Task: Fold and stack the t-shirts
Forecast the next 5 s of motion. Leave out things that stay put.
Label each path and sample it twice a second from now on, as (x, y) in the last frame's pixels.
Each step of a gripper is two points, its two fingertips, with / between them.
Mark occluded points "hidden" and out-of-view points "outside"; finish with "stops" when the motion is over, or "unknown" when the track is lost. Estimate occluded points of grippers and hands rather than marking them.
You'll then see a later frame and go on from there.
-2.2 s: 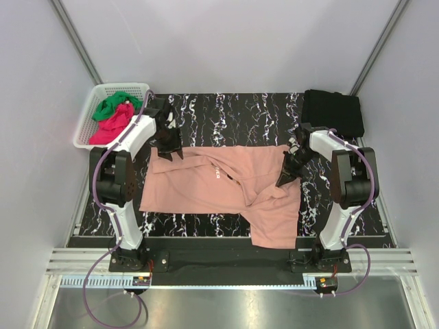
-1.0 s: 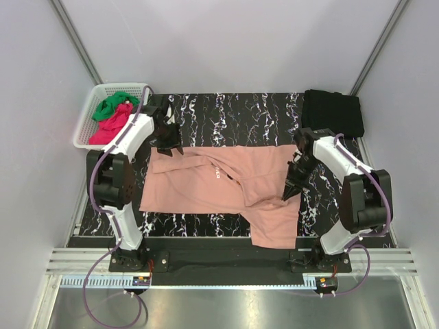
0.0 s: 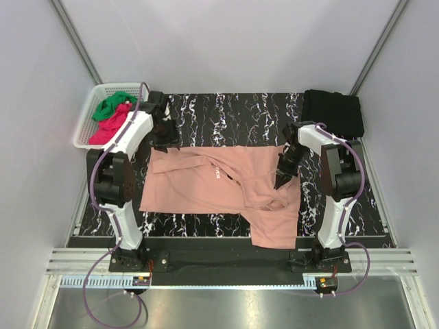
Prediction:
robot's left gripper: (167, 151)/(178, 149) (164, 164)/(177, 162) (160, 172)/(173, 164) (168, 175)/(174, 163) (171, 169)/(175, 156) (175, 171)/(179, 158) (168, 180)/(171, 166) (167, 181)/(170, 168) (167, 175)/(170, 162) (168, 172)/(171, 159) (169, 165)/(171, 160)
robot's right gripper: (276, 188)/(276, 188) (270, 166)/(271, 167) (268, 175)/(268, 176) (267, 176)/(268, 177) (268, 180)/(268, 180) stops

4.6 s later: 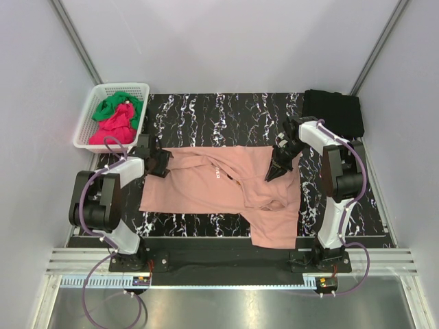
robot's left gripper: (168, 169)/(171, 158) (171, 163)/(171, 162) (171, 165)/(171, 165) (162, 167)/(162, 167) (162, 165)/(162, 165) (162, 166)/(162, 166) (163, 165)/(163, 165) (163, 165)/(163, 165) (163, 165)/(163, 165) (163, 164)/(163, 164) (166, 162)/(166, 162)
robot's right gripper: (266, 180)/(267, 180) (267, 180)/(268, 180) (267, 179)/(269, 180) (267, 178)/(268, 178) (269, 182)/(270, 183) (276, 191)/(276, 191) (279, 194)/(279, 194) (285, 191)/(285, 191) (289, 170)/(289, 170) (291, 175)/(291, 175) (295, 177)/(295, 177)

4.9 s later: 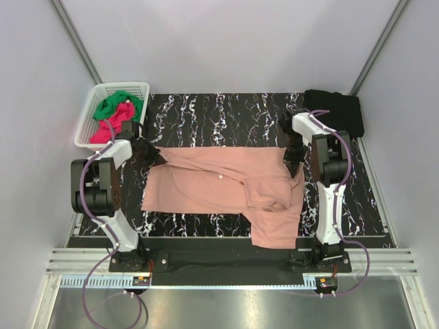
pink t-shirt: (232, 188) (234, 185) (235, 183) stops
robot's left gripper: (166, 162)/(166, 162) (166, 164)/(166, 164) (169, 166)/(169, 166) (165, 171)/(172, 163) (164, 148)/(171, 141) (158, 149)/(167, 144) (155, 156)/(165, 152) (155, 157)/(160, 155) (155, 154)/(161, 151) (158, 148)/(165, 145) (163, 158)/(172, 156)
robot's right gripper: (295, 177)/(295, 177) (296, 170)/(296, 170) (295, 161)/(295, 161) (296, 161)/(296, 161) (292, 139)/(292, 139) (286, 145)/(286, 145) (284, 147)/(284, 147) (286, 150)/(286, 150) (288, 149)/(288, 149) (284, 146)/(284, 146) (284, 149)/(284, 149)

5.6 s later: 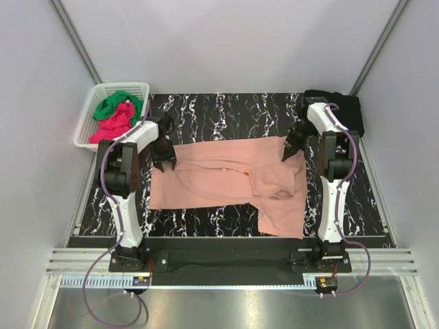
robot's left gripper: (164, 171)/(172, 169) (162, 176)/(171, 174) (170, 157)/(179, 154) (170, 171)/(179, 169) (162, 133)/(171, 130) (161, 148)/(170, 146) (157, 153)/(166, 151) (157, 150)/(165, 147) (157, 151)/(166, 148) (150, 153)/(164, 147) (145, 192)/(159, 183)
robot's right gripper: (283, 161)/(283, 161) (282, 161)/(282, 161) (281, 160)/(281, 160) (282, 164)/(282, 164) (281, 132)/(281, 132) (281, 147)/(281, 147) (282, 147)/(282, 147) (283, 148)/(283, 148) (283, 146)/(283, 146) (292, 140)/(293, 141) (289, 184)/(296, 189)

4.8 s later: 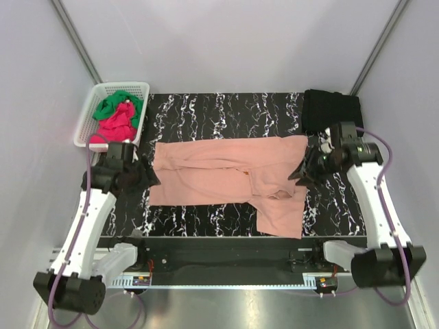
robot's left gripper: (144, 189)/(159, 182) (148, 201)/(161, 190) (150, 204)/(160, 188) (152, 211)/(158, 194) (153, 204)/(158, 186) (155, 210)/(158, 193) (149, 195)/(156, 179) (160, 161)/(160, 161) (172, 144)/(172, 144) (173, 144)/(173, 144) (173, 154)/(173, 154)
robot's right gripper: (290, 178)/(296, 183) (288, 190)/(294, 196) (291, 190)/(297, 199) (293, 195)/(298, 206) (295, 193)/(298, 206) (306, 188)/(308, 205) (298, 189)/(304, 199) (293, 158)/(293, 158) (284, 144)/(284, 144) (285, 147)/(285, 147) (285, 154)/(285, 154)

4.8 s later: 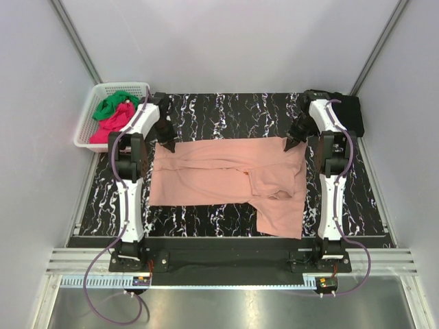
pink t-shirt: (236, 179) (235, 177) (234, 174) (234, 170) stops
robot's left gripper: (173, 151)/(173, 151) (173, 153)/(173, 153) (172, 148)/(172, 148) (168, 144)/(168, 144) (169, 141)/(169, 141) (171, 140)/(171, 140) (170, 139)/(172, 139) (160, 155)/(170, 149) (165, 198)/(172, 187) (163, 201)/(169, 190) (162, 199)/(169, 188)
robot's right gripper: (286, 151)/(286, 151) (285, 154)/(285, 154) (282, 149)/(282, 149) (279, 142)/(279, 142) (279, 142)/(279, 142) (284, 140)/(284, 140) (287, 139)/(287, 139) (292, 150)/(296, 152) (286, 194)/(290, 202) (285, 206)/(292, 219) (293, 211)/(301, 225)

